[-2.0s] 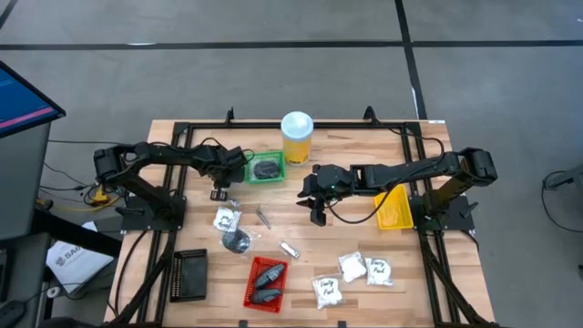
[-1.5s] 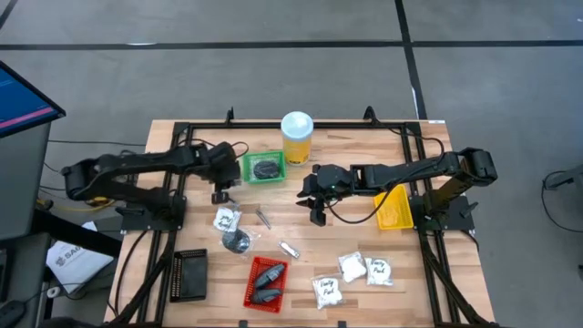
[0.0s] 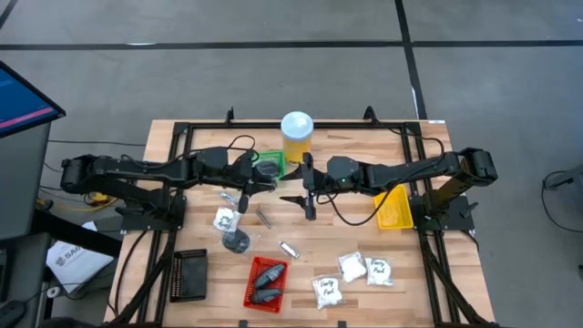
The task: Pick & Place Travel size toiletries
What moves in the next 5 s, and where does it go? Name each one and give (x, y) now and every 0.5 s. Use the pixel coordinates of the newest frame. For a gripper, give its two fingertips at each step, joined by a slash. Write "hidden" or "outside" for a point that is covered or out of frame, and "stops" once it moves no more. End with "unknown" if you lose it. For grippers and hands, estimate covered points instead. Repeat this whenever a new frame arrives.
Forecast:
silver nail clipper: (266, 185) (269, 188) (272, 189) (274, 187) (275, 187) (275, 187) (293, 193) (315, 202) (328, 207) hidden hidden
robot's left gripper: (276, 184)/(276, 187) (279, 189)/(279, 192) (284, 190)/(284, 193) (286, 189)/(286, 192) (287, 188)/(286, 191) (287, 188)/(286, 192) (287, 184)/(286, 194) (285, 204)/(282, 216) (278, 233)/(273, 244) stops
robot's right gripper: (279, 197)/(279, 180) (278, 192)/(279, 174) (276, 191)/(277, 174) (277, 188)/(277, 183) (277, 189)/(277, 181) (277, 189)/(277, 184) (281, 191)/(281, 186) (307, 201)/(307, 196) (345, 206)/(346, 202) (374, 199)/(377, 196) (382, 199)/(385, 197)

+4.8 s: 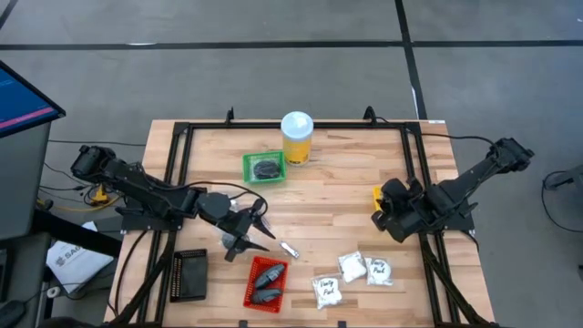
robot's left gripper: (275, 239)/(270, 250) (277, 233)/(273, 243) (277, 232)/(273, 242) (277, 232)/(273, 242) (277, 232)/(273, 242) (274, 212)/(273, 222) (261, 195)/(261, 203) (262, 201)/(261, 210) (260, 208)/(259, 219) (262, 212)/(261, 220) (261, 216)/(261, 218)
robot's right gripper: (378, 199)/(381, 196) (387, 198)/(391, 196) (388, 199)/(391, 197) (387, 201)/(390, 199) (384, 204)/(392, 198) (358, 206)/(364, 199) (344, 206)/(347, 198) stops

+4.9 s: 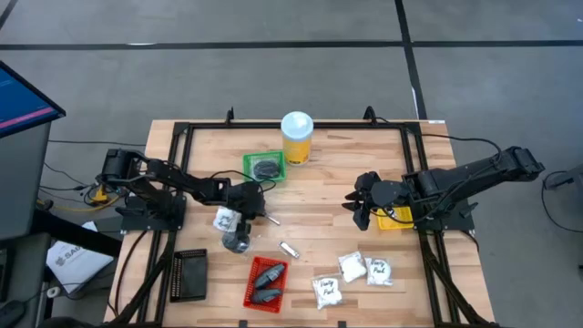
silver nail clipper: (271, 219) (273, 215) (275, 209) (281, 195) (282, 191) (283, 189) (294, 190) (302, 192) (302, 193) (306, 192) (331, 185)
robot's left gripper: (261, 215)/(261, 217) (262, 216)/(262, 218) (272, 205)/(272, 206) (278, 194)/(278, 196) (280, 191)/(280, 193) (280, 188)/(280, 190) (294, 190)/(294, 191) (300, 190)/(300, 191) (300, 190)/(300, 192) (297, 188)/(296, 197) (284, 195)/(283, 203)
robot's right gripper: (342, 205)/(344, 199) (342, 205)/(344, 199) (327, 207)/(329, 199) (309, 203)/(310, 194) (301, 197)/(302, 188) (300, 196)/(302, 180) (299, 197)/(302, 181) (292, 198)/(293, 188) (289, 194)/(290, 193) (294, 191)/(294, 191) (331, 185)/(331, 185)

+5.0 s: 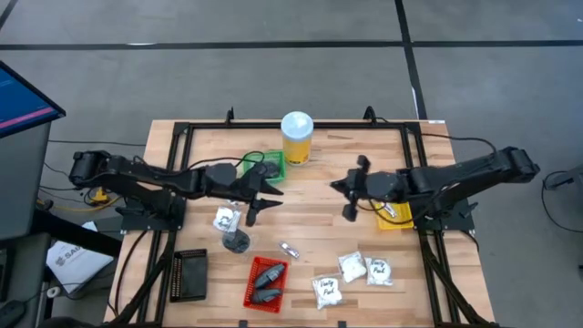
robot's left gripper: (284, 195)/(283, 203) (283, 200)/(283, 207) (283, 200)/(283, 207) (283, 201)/(282, 208) (282, 201)/(282, 208) (276, 205)/(276, 212) (248, 207)/(249, 213) (229, 207)/(233, 215) (217, 204)/(226, 215) (211, 211)/(221, 221) (218, 219)/(221, 222)
robot's right gripper: (331, 185)/(331, 185) (370, 194)/(370, 194) (384, 206)/(384, 206) (390, 211)/(390, 211) (389, 212)/(392, 210) (379, 211)/(382, 208) (361, 215)/(363, 212) stops

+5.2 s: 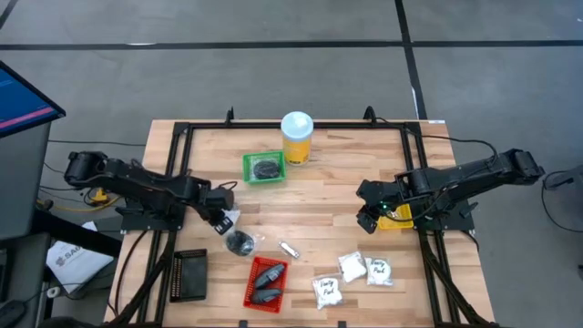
white vanity pad packet: (227, 220) (221, 224) (206, 238) (189, 253) stops
robot's left gripper: (220, 220)/(220, 220) (221, 224)/(221, 224) (199, 232)/(199, 232) (182, 247)/(182, 248) (179, 251)/(179, 252) (181, 247)/(181, 247) (181, 246)/(181, 248) (185, 250)/(186, 254) (194, 243)/(194, 247) (238, 238)/(238, 242) (254, 236)/(254, 240)
robot's right gripper: (357, 217)/(359, 213) (355, 216)/(356, 213) (355, 216)/(356, 213) (354, 216)/(356, 213) (354, 215)/(356, 211) (354, 215)/(356, 211) (354, 215)/(356, 211) (354, 215)/(356, 211) (356, 220)/(357, 217) (358, 250)/(359, 245) (346, 263)/(345, 258)

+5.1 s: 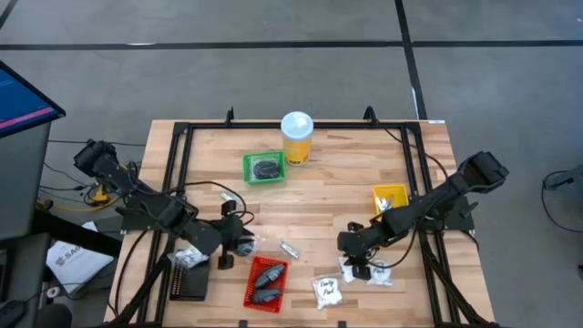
white vanity pad packet: (352, 266) (352, 266) (353, 267) (340, 258) (319, 241) (297, 219) (286, 204) (283, 198) stops
robot's left gripper: (254, 236)/(254, 240) (256, 237)/(256, 241) (256, 236)/(256, 240) (257, 236)/(257, 240) (261, 228)/(261, 232) (265, 218)/(266, 222) (268, 203)/(270, 210) (272, 193)/(276, 204) (277, 188)/(281, 201) (279, 194)/(279, 195) (274, 202)/(274, 203)
robot's right gripper: (345, 265)/(344, 258) (341, 264)/(341, 251) (341, 261)/(341, 260) (333, 257)/(333, 256) (308, 231)/(308, 231) (291, 207)/(291, 207) (285, 190)/(285, 190) (283, 183)/(283, 183) (283, 182)/(283, 182) (283, 183)/(283, 182) (284, 187)/(286, 183)

